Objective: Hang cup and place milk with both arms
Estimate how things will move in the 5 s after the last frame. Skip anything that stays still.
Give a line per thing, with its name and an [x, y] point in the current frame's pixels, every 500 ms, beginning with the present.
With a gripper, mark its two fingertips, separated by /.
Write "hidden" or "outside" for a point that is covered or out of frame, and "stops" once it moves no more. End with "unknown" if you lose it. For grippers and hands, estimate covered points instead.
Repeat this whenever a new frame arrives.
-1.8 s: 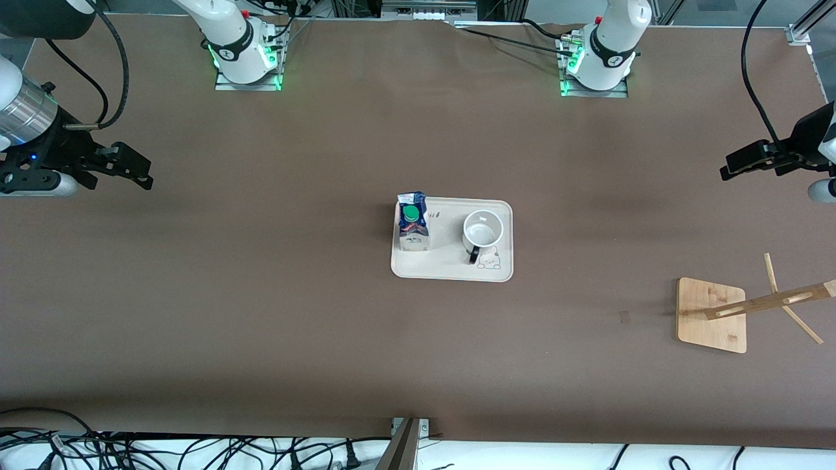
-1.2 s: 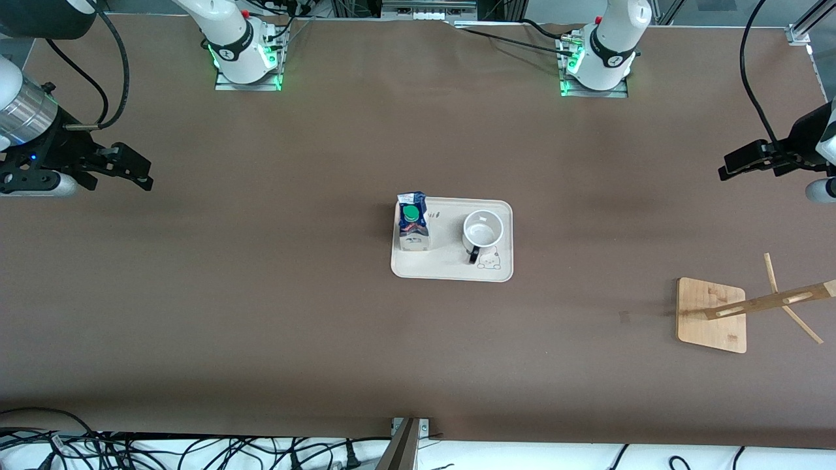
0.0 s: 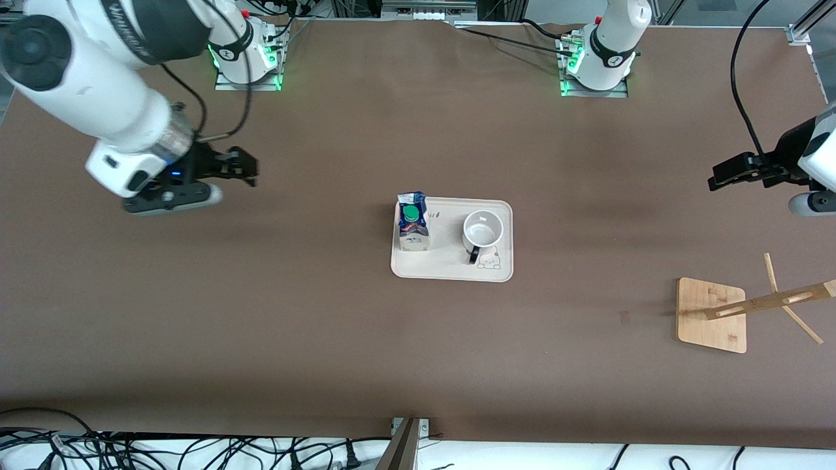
blue and white milk carton: [413, 222] [413, 222] [413, 223] [413, 224] [389, 231] [343, 242] [255, 243] [234, 236] stops
robot's left gripper: [712, 186]/[762, 183] [708, 189]/[758, 186] [680, 202]/[727, 201] [678, 204]/[725, 203] [685, 208]/[733, 206] [674, 206]/[723, 206] [669, 208]/[717, 208] [626, 187]/[672, 193] [573, 193]/[615, 203] [519, 207]/[558, 217] [477, 208]/[514, 219]
robot's right gripper: [206, 190]/[253, 182] [337, 210]/[379, 210] [381, 214]/[420, 219] [389, 212]/[427, 217] [400, 217]/[414, 219] [326, 235]/[340, 235] [221, 245]/[231, 243] [205, 234]/[227, 229] [189, 236]/[227, 229] [176, 244]/[216, 237] [109, 233]/[159, 227]

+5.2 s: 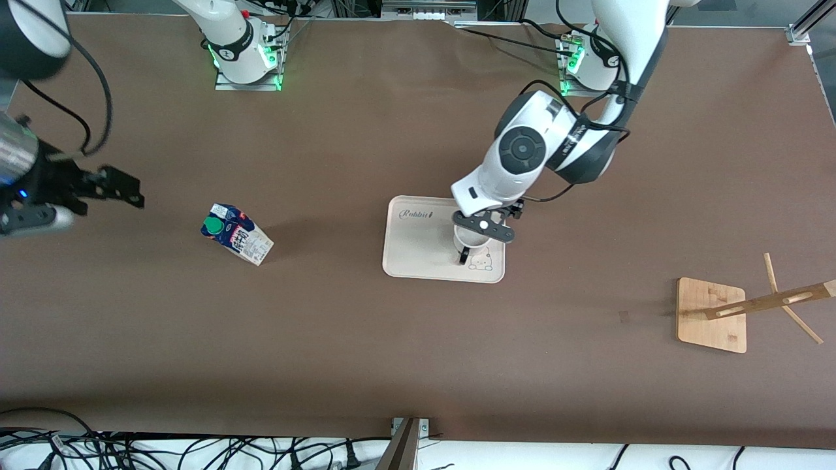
white smiley mug: [473, 232] [473, 232] [473, 232] [468, 228] [467, 225] [492, 227] [600, 272] [677, 288] [731, 292] [745, 290] [759, 289]
robot's left gripper: [464, 201]/[499, 214] [444, 205]/[478, 218] [436, 207]/[468, 221] [441, 212]/[456, 218] [446, 217]/[449, 218] [465, 218]/[468, 219] [581, 253]/[585, 254] [661, 273]/[665, 273] [722, 279]/[726, 279] [736, 280]/[740, 280] [746, 279]/[750, 279]
robot's right gripper: [88, 209]/[140, 202] [84, 178]/[137, 174] [83, 181]/[136, 177] [80, 185]/[134, 181] stops

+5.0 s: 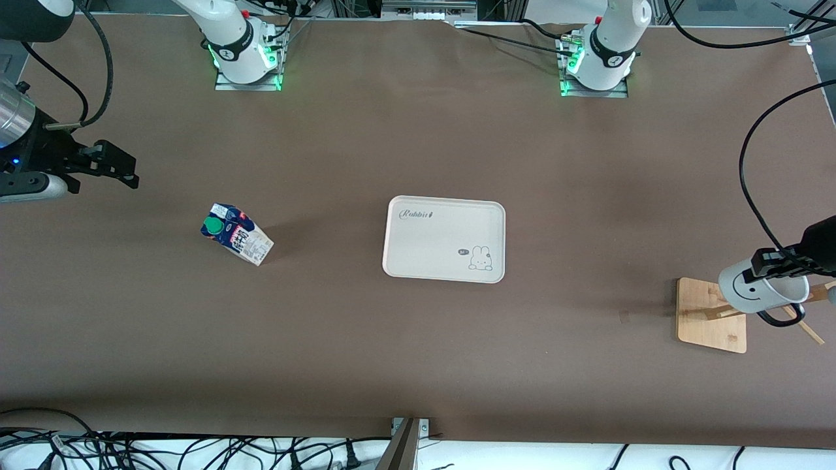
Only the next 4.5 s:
white smiley mug: [760, 289] [758, 278] [764, 278] [773, 310] [775, 315] [768, 304] [770, 309] [767, 302] stops
robot's left gripper: [746, 278]/[749, 278] [743, 268]/[746, 268] [763, 265]/[772, 266] [771, 234]/[813, 241] [742, 208]/[794, 220] [716, 206]/[769, 212] [716, 199]/[770, 206] [719, 197]/[774, 205] [697, 180]/[753, 189] [724, 179]/[776, 184]
robot's right gripper: [80, 188]/[134, 184] [80, 188]/[134, 184] [80, 188]/[134, 184] [80, 188]/[134, 184] [80, 188]/[134, 184] [82, 189]/[135, 185] [82, 202]/[136, 198] [85, 206]/[139, 202] [87, 206]/[141, 201] [96, 206]/[150, 200]

